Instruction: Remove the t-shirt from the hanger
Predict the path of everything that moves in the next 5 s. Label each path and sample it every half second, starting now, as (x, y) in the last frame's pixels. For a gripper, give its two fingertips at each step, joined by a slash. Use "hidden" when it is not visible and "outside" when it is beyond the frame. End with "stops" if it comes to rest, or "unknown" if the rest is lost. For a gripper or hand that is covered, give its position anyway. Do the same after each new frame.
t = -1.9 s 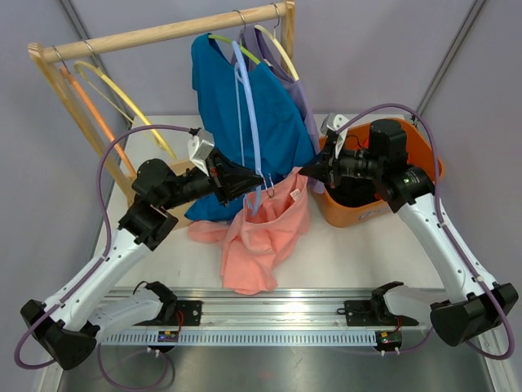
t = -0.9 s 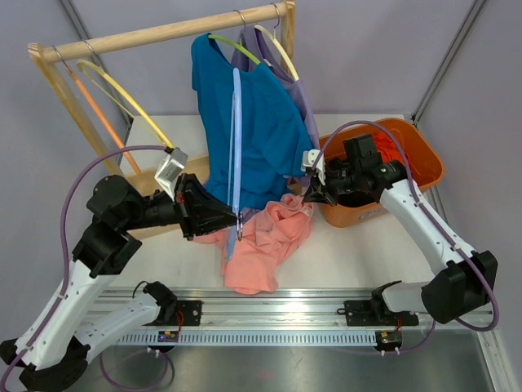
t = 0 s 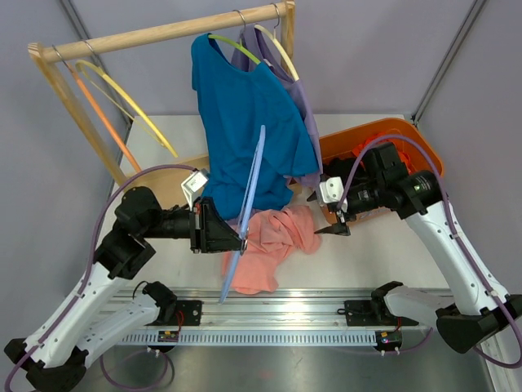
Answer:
light blue hanger: (245, 214) (245, 228) (244, 241) (246, 247) (248, 252) (248, 255) (251, 250) (254, 245) (254, 240) (252, 235) (242, 219)
robot's left gripper: (246, 244)/(246, 244) (247, 237)/(247, 237) (245, 260)/(245, 260) (249, 263)/(249, 263) (249, 266)/(249, 266) (252, 266)/(252, 266) (251, 266)/(248, 270) (250, 265)/(246, 270) (246, 265)/(242, 272) (244, 265)/(244, 266) (232, 254)/(232, 255)
robot's right gripper: (315, 232)/(307, 201) (306, 232)/(299, 201) (304, 234)/(292, 200) (305, 236)/(290, 202) (288, 241)/(269, 210) (268, 232)/(265, 229) (279, 231)/(277, 228) (292, 219)/(290, 215) (300, 221)/(298, 218) (297, 222)/(296, 218) (291, 198)/(295, 161)

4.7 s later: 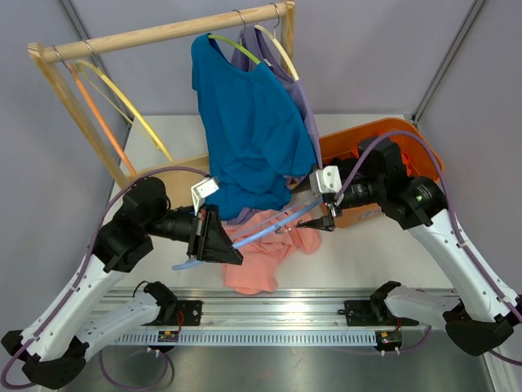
light blue hanger: (251, 233) (234, 206) (218, 180) (186, 152) (174, 123) (170, 106) (153, 93) (152, 95) (151, 97) (147, 101) (145, 102)
orange hanger: (100, 116) (100, 116) (100, 116) (99, 116) (101, 115) (108, 109) (107, 105) (102, 108) (97, 110) (92, 113) (88, 114)
robot's left gripper: (243, 259)/(243, 260) (227, 256)/(227, 257) (211, 245)/(211, 246) (189, 189)/(189, 190) (214, 129)/(215, 129) (194, 100)/(194, 99) (165, 74)/(165, 73) (162, 78)/(162, 76) (161, 87)/(157, 70) (155, 110)/(147, 85) (156, 129)/(162, 103)
robot's right gripper: (296, 224)/(290, 193) (295, 178)/(306, 143) (315, 146)/(335, 115) (319, 138)/(343, 112) (318, 138)/(342, 114) (318, 139)/(343, 117) (319, 142)/(344, 120) (321, 142)/(346, 120) (316, 150)/(338, 125) (309, 196)/(311, 163) (308, 202)/(307, 169)

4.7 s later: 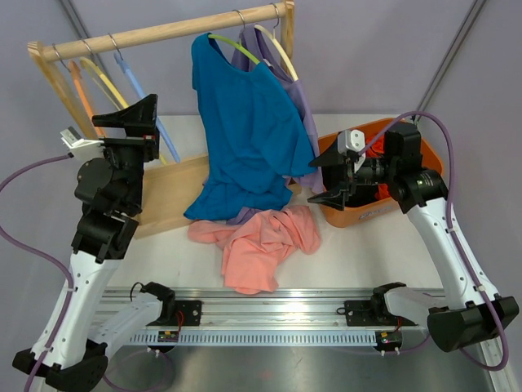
pink t-shirt: (259, 245) (259, 245) (259, 245) (258, 247) (264, 249) (300, 175) (360, 135) (395, 133) (386, 154) (387, 158) (388, 159)
robot's left gripper: (156, 121)/(153, 95) (150, 132)/(160, 108) (140, 143)/(165, 131) (133, 199)/(163, 196) (164, 207)/(193, 213) (196, 208)/(218, 222) (223, 200)/(240, 220) (234, 197)/(253, 216) (230, 194)/(250, 214) (231, 194)/(251, 212) (230, 192)/(251, 209)
robot's right gripper: (308, 198)/(308, 166) (302, 219)/(295, 187) (289, 246)/(274, 219) (278, 257)/(267, 236) (274, 250)/(273, 247) (312, 159)/(313, 154) (398, 85)/(402, 83) (404, 138)/(407, 137) (392, 172)/(395, 171) (386, 159)/(402, 151) (392, 121)/(411, 118)

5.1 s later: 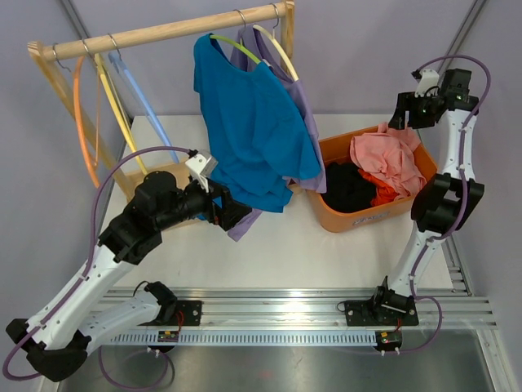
pink t-shirt: (388, 159) (388, 159) (388, 158) (386, 156) (380, 166) stops
robot's left gripper: (230, 190)/(251, 207) (229, 189)/(251, 206) (228, 189)/(250, 205) (226, 187)/(249, 203) (222, 182)/(246, 197) (212, 172)/(237, 185) (205, 169)/(231, 180) (203, 170)/(229, 180) (203, 171)/(229, 181) (205, 171)/(231, 180) (206, 168)/(232, 177)
robot's right gripper: (389, 126)/(407, 124) (396, 128)/(402, 127) (393, 129)/(393, 129) (392, 124)/(392, 124) (372, 182)/(374, 181) (374, 121)/(387, 110) (290, 95)/(299, 79) (255, 82)/(268, 69) (259, 81)/(272, 68) (264, 76)/(265, 74) (261, 71)/(263, 70)

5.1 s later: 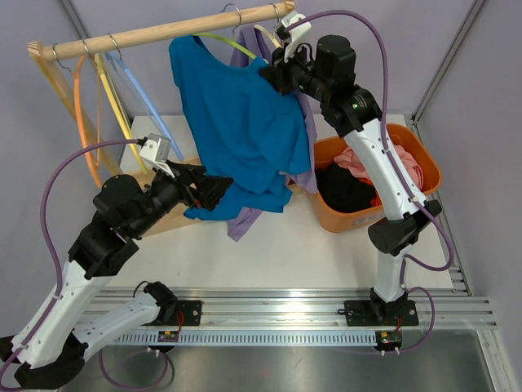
teal t-shirt: (241, 132) (238, 130) (238, 128) (261, 157) (290, 215) (293, 230) (288, 230) (278, 231) (260, 234) stops
green hanger: (232, 49) (229, 47) (230, 44) (249, 107) (276, 211) (274, 221) (269, 215) (257, 211) (238, 208) stops
robot's left gripper: (206, 168)/(232, 177) (206, 168)/(232, 177) (207, 168)/(232, 177) (203, 170)/(229, 185) (227, 193)/(243, 222) (245, 207)/(255, 234) (253, 218)/(257, 228) (250, 221)/(251, 223) (233, 227)/(235, 228) (236, 224)/(238, 224) (237, 223)/(238, 224)
robot's right gripper: (261, 70)/(263, 68) (259, 70)/(260, 68) (261, 64)/(263, 62) (296, 114)/(297, 112) (318, 210)/(318, 207) (310, 212)/(309, 209) (305, 207)/(304, 204) (298, 202)/(296, 183) (279, 186)/(286, 167) (255, 195)/(271, 185) (261, 189)/(261, 189)

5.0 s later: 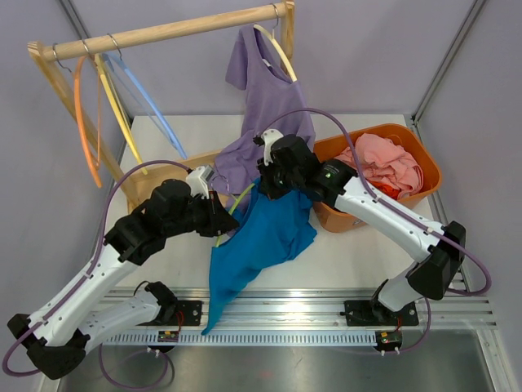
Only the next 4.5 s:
teal t-shirt: (259, 238) (252, 228) (247, 231) (243, 237) (248, 231) (253, 224) (254, 217) (249, 209) stops
green hanger: (237, 208) (240, 191) (234, 197) (225, 208) (232, 196) (238, 184) (241, 175) (243, 169) (248, 167) (253, 173)
robot's left gripper: (237, 223)/(239, 224) (228, 219)/(230, 220) (214, 229)/(216, 231) (219, 221)/(221, 222) (236, 198)/(239, 199) (239, 195)/(241, 195) (235, 197)/(238, 197) (230, 202)/(232, 204) (232, 206)/(233, 208) (235, 210)/(236, 212)
robot's right gripper: (261, 189)/(261, 189) (282, 151)/(282, 151) (334, 124)/(334, 124) (312, 159)/(313, 157) (261, 195)/(267, 184) (254, 166)/(271, 159) (269, 154)/(269, 154) (284, 127)/(284, 127) (287, 123)/(287, 123) (288, 122)/(288, 122)

